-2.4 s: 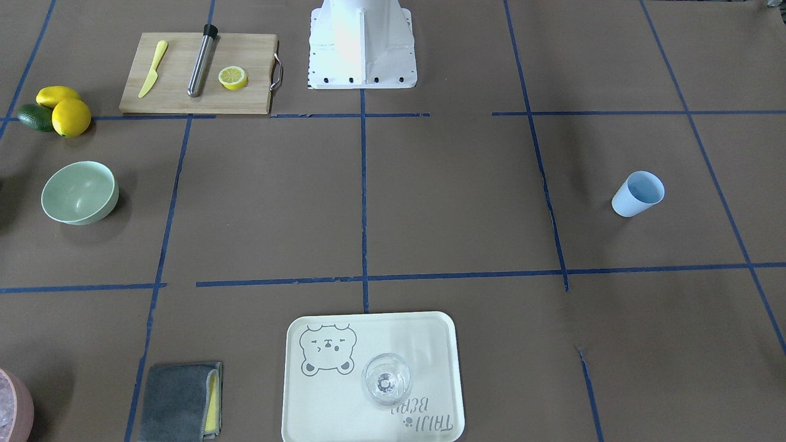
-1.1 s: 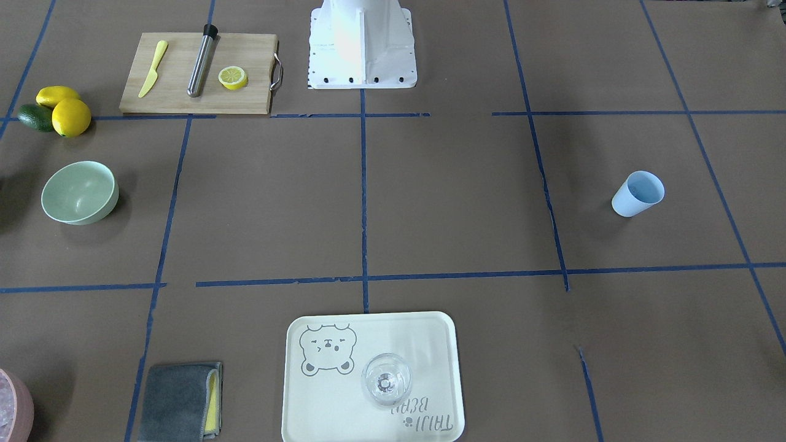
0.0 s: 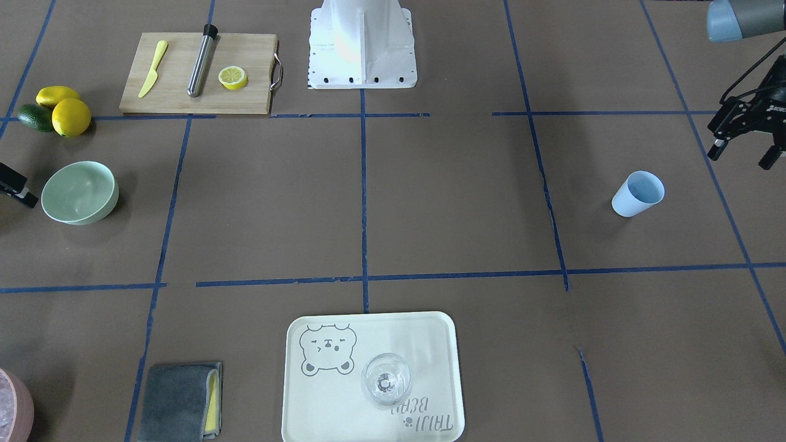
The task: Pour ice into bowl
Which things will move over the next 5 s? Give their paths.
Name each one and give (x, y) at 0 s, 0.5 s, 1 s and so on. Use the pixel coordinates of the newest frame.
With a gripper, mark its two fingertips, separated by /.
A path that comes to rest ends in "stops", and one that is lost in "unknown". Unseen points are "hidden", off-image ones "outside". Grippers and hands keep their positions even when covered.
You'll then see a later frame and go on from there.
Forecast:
green bowl: (80, 193) (80, 193) (81, 192) (85, 190) (109, 187) (144, 184) (182, 182) (241, 179) (301, 177) (334, 175) (342, 173)
robot's left gripper: (776, 166)/(727, 158) (733, 165)/(688, 157) (725, 165)/(681, 157) (716, 166)/(673, 158) (702, 168)/(659, 161) (663, 160)/(623, 155) (654, 154)/(615, 153) (668, 163)/(627, 166) (651, 183)/(612, 186) (649, 190)/(609, 194) (646, 198)/(606, 202)
robot's right gripper: (32, 206)/outside (71, 187)/(30, 191) (74, 190)/(39, 193) (62, 196)/(57, 196) (76, 185)/(74, 185) (112, 185)/(110, 185) (172, 188)/(171, 189) (242, 189)/(240, 189) (290, 182)/(288, 182) (309, 177)/(307, 177) (314, 177)/(311, 177)

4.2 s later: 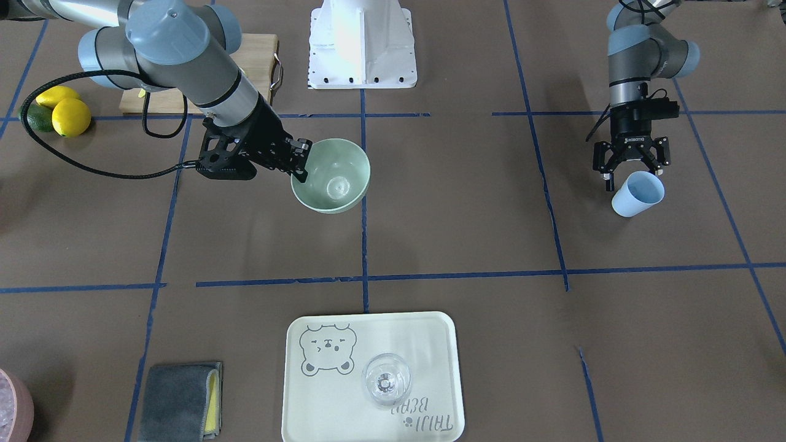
green bowl: (330, 176) (338, 174) (346, 172) (354, 171) (394, 183) (431, 195) (437, 200) stops
light blue cup: (637, 194) (638, 195) (639, 196) (640, 198) (637, 187) (634, 176) (627, 170) (595, 168) (557, 167) (519, 167) (516, 167)
robot's left gripper: (652, 186)/(612, 190) (644, 195)/(605, 199) (652, 200)/(613, 205) (655, 205)/(620, 210) (665, 205)/(631, 209) (651, 192)/(615, 193) (646, 187)/(607, 187) (638, 183)/(597, 183) (592, 179)/(553, 183) (547, 180)/(511, 188) (533, 177)/(507, 191)
robot's right gripper: (303, 179)/(301, 179) (312, 177)/(310, 177) (315, 176)/(313, 176) (324, 174)/(322, 174) (365, 186)/(363, 186) (406, 196)/(403, 196) (419, 201)/(405, 199) (428, 202)/(385, 199) (371, 194)/(327, 194) (329, 185)/(285, 186) (311, 179)/(267, 183)

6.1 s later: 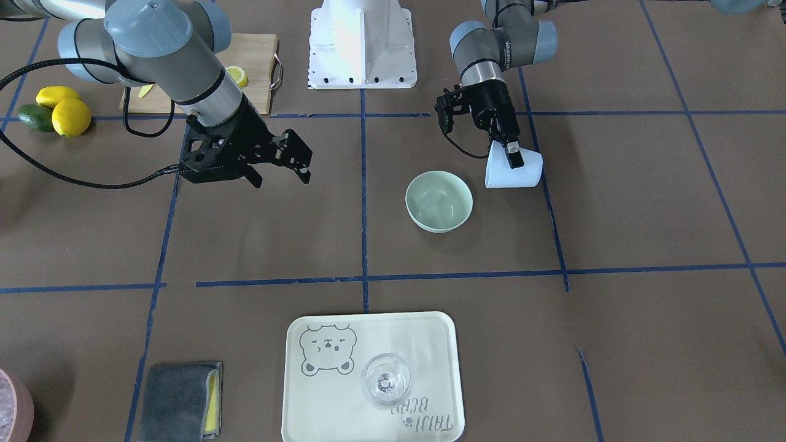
light blue cup: (512, 167) (513, 166) (514, 165) (512, 162) (508, 158) (504, 154) (517, 160) (538, 168) (581, 181) (609, 189) (638, 198)
single ice cube: hidden hidden (422, 260) (431, 269) (442, 281) (453, 294) stops
robot's left gripper: (521, 171)/(515, 188) (519, 169)/(520, 185) (518, 168)/(522, 184) (517, 168)/(522, 183) (517, 163)/(521, 179) (509, 166)/(511, 175) (512, 165)/(506, 171) (544, 182)/(531, 185) (606, 200)/(581, 201) (648, 210)/(615, 208) (671, 221)/(630, 212)
robot's right gripper: (307, 180)/(263, 185) (307, 181)/(263, 185) (307, 181)/(263, 185) (307, 181)/(263, 185) (310, 180)/(266, 184) (314, 178)/(269, 183) (324, 176)/(280, 180) (351, 183)/(306, 187) (411, 198)/(365, 200) (439, 202)/(396, 202) (430, 204)/(394, 204)

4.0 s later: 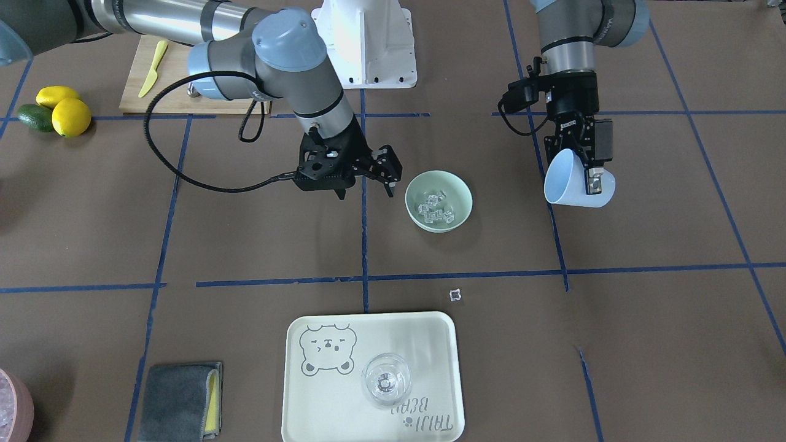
green bowl: (438, 201) (438, 201) (438, 201) (427, 200) (401, 196) (375, 192) (333, 188) (264, 184) (216, 186) (175, 185) (142, 181)
light blue cup: (578, 180) (607, 189) (635, 197) (659, 201) (676, 201) (693, 200) (691, 199) (659, 195) (654, 193) stops
pile of ice cubes: (435, 209) (435, 209) (435, 210) (424, 208) (401, 205) (378, 201) (337, 197) (270, 194) (223, 196) (184, 194) (151, 191)
robot's left gripper: (602, 199)/(577, 200) (646, 209)/(613, 207) (669, 221)/(629, 211) (680, 227)/(637, 218) (693, 226)/(651, 218) (710, 221)/(671, 216) (708, 215)/(673, 211) (671, 208)/(641, 206) (662, 205)/(633, 203) (667, 201)/(627, 199) (674, 186)/(632, 182)
robot's right gripper: (406, 197)/(361, 199) (439, 202)/(395, 202) (431, 203)/(393, 203) (415, 206)/(404, 206) (412, 208)/(410, 208) (373, 201)/(371, 201) (303, 196)/(300, 196) (231, 194)/(229, 195) (183, 197)/(181, 197) (148, 196)/(146, 197) (108, 196)/(106, 196)

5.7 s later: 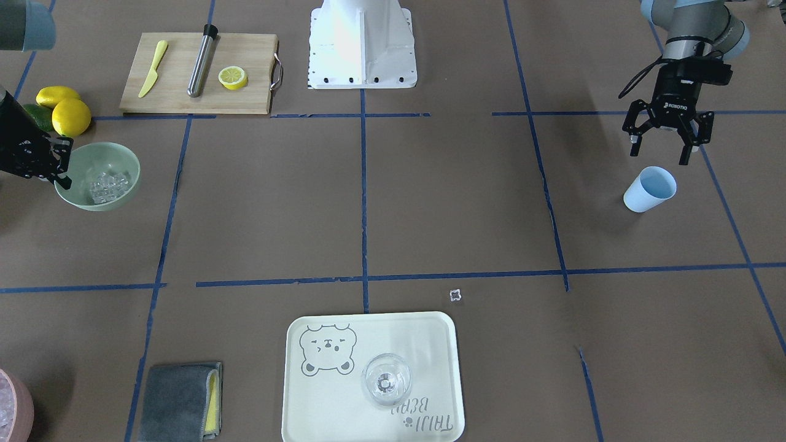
green bowl: (97, 177) (77, 187) (69, 192) stops
pile of ice cubes: (108, 185) (88, 196) (81, 201) stops
robot's left gripper: (681, 166)/(635, 158) (686, 162)/(638, 153) (689, 161)/(640, 152) (683, 162)/(633, 152) (730, 175)/(670, 167) outside/(728, 166) outside/(785, 158) outside outside stops
robot's right gripper: (70, 187)/(68, 188) (46, 196)/(44, 196) (46, 200)/(39, 202) (28, 192)/outside outside outside outside outside outside outside outside

